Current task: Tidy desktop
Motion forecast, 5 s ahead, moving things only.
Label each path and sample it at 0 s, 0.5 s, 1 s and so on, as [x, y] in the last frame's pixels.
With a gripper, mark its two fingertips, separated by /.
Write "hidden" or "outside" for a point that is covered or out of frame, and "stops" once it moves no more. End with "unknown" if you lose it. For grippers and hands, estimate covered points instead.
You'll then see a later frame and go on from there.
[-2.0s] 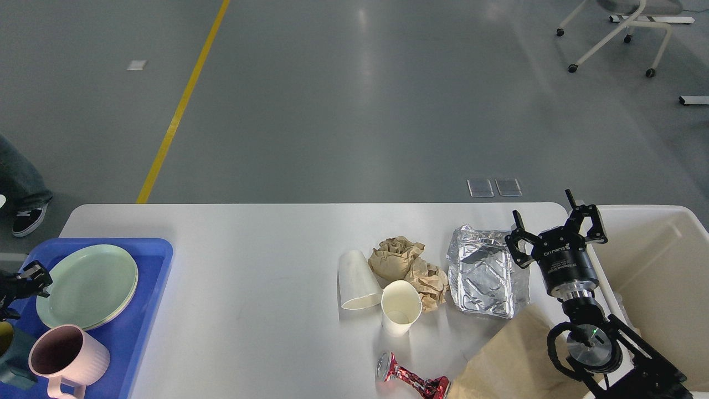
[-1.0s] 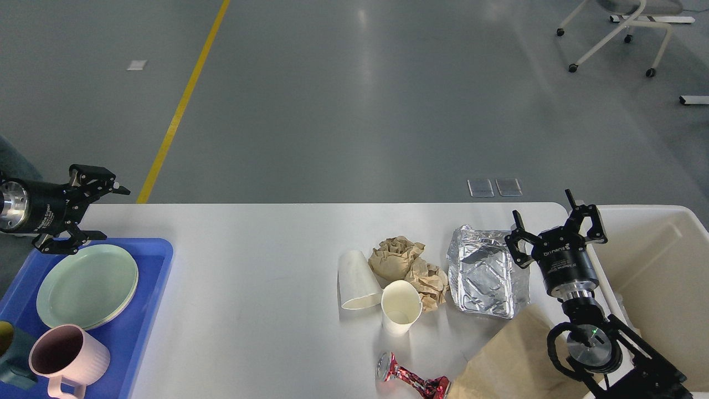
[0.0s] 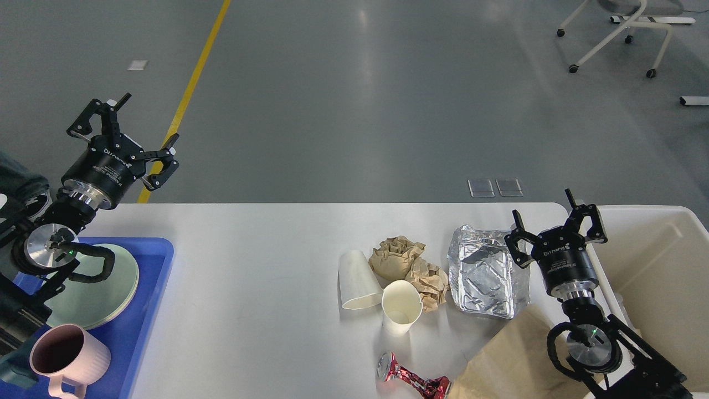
robot's left gripper: [127, 95]/[172, 129] [97, 158]/[148, 182] [90, 171]/[144, 188] [94, 172]/[148, 189] [121, 186]/[170, 204] [122, 191]/[172, 208] stops
robot's right gripper: [564, 185]/[516, 205] [564, 185]/[516, 205] [564, 185]/[516, 205] [564, 185]/[516, 205] [564, 185]/[516, 205] [564, 185]/[516, 205] [564, 185]/[516, 205] [564, 185]/[516, 205] [575, 183]/[525, 200] [594, 172]/[541, 187] [580, 193]/[531, 210]

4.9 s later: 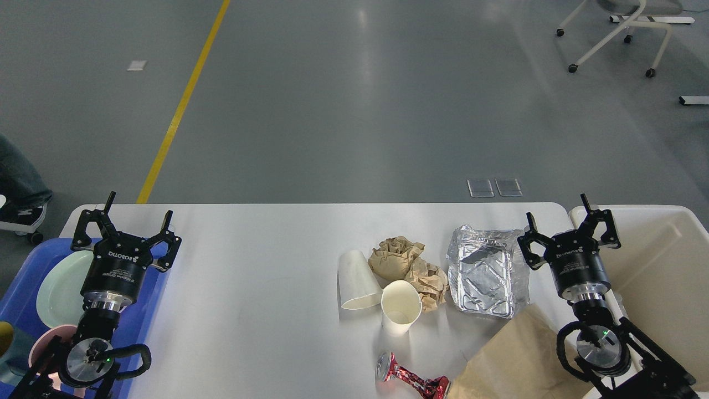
robot's right gripper: [579, 189]/[530, 206] [581, 197]/[532, 214] [575, 187]/[526, 205] [563, 179]/[516, 203] [518, 124]/[497, 171] [488, 148]/[517, 181] [525, 220]/[589, 215] [549, 247]/[620, 241] [563, 311]/[628, 333] [535, 362]/outside [538, 379]/outside

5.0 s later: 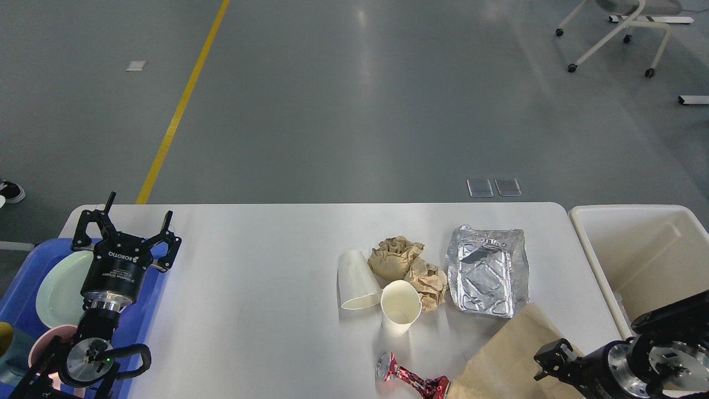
brown paper bag: [526, 366] [526, 366] [525, 370] [521, 371] [533, 366] [564, 322] [595, 266] [637, 216] [650, 244] [660, 276] [668, 303]
robot's right gripper: [537, 379]/outside [527, 376]/outside outside outside [550, 396]/[550, 396] [610, 340]/[610, 340] [612, 259]/[612, 259] [674, 221]/[674, 221] outside outside [697, 325]/[697, 325]

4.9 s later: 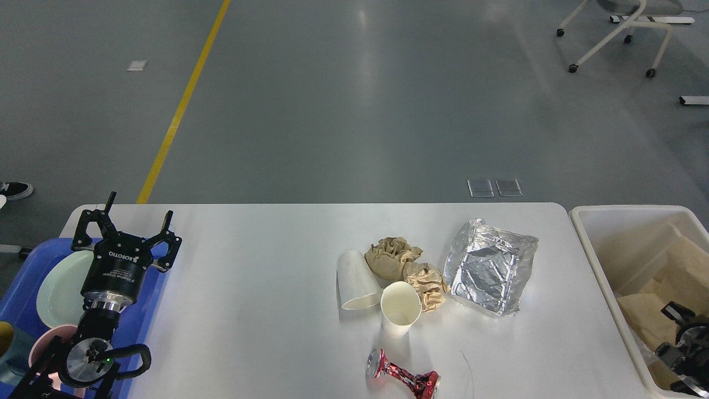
brown paper bag: [669, 301] [669, 305] [659, 311] [645, 310] [638, 304] stops
robot's right gripper: [701, 323]/[701, 323] [684, 333]/[684, 333] [665, 317]/outside [683, 289]/outside [646, 228]/[700, 241] [586, 197]/[642, 192] [535, 213]/[600, 209] [502, 245]/[569, 244] [499, 223]/[563, 223] [517, 240]/[570, 250] [508, 264]/[550, 292]

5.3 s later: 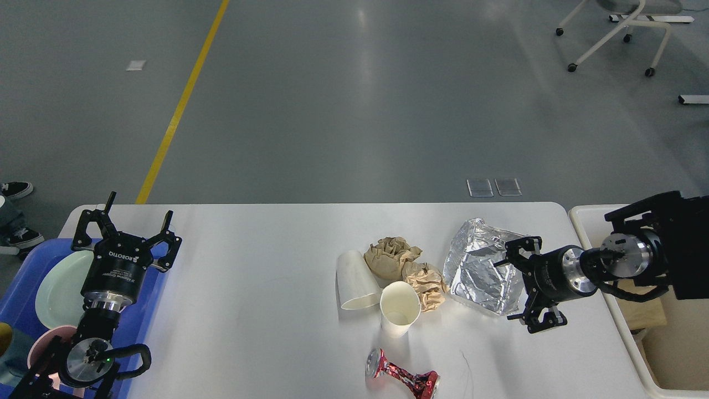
robot's right gripper: [495, 266]/[509, 312] [498, 275]/[499, 319] [471, 288]/[474, 332] [469, 282]/[468, 323] [469, 288]/[468, 329] [475, 273]/[480, 317] [498, 241]/[526, 289] [492, 202]/[559, 225] [483, 201]/[549, 189] [467, 200]/[521, 199] [455, 191]/[484, 231]

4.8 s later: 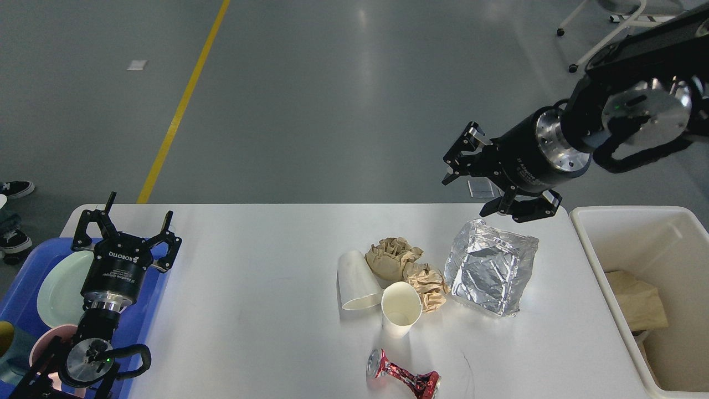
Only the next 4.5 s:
aluminium foil tray: [491, 267] [491, 267] [491, 267] [491, 267] [490, 267] [487, 265] [486, 255] [502, 236] [515, 231] [520, 252]
robot's right gripper: [444, 177]/[482, 204] [494, 229]/[499, 271] [472, 261]/[470, 297] [461, 282]/[459, 317] [462, 293]/[461, 307] [462, 301]/[462, 301] [468, 294]/[468, 294] [522, 265]/[522, 265] [565, 271]/[565, 271] [590, 279]/[590, 279]

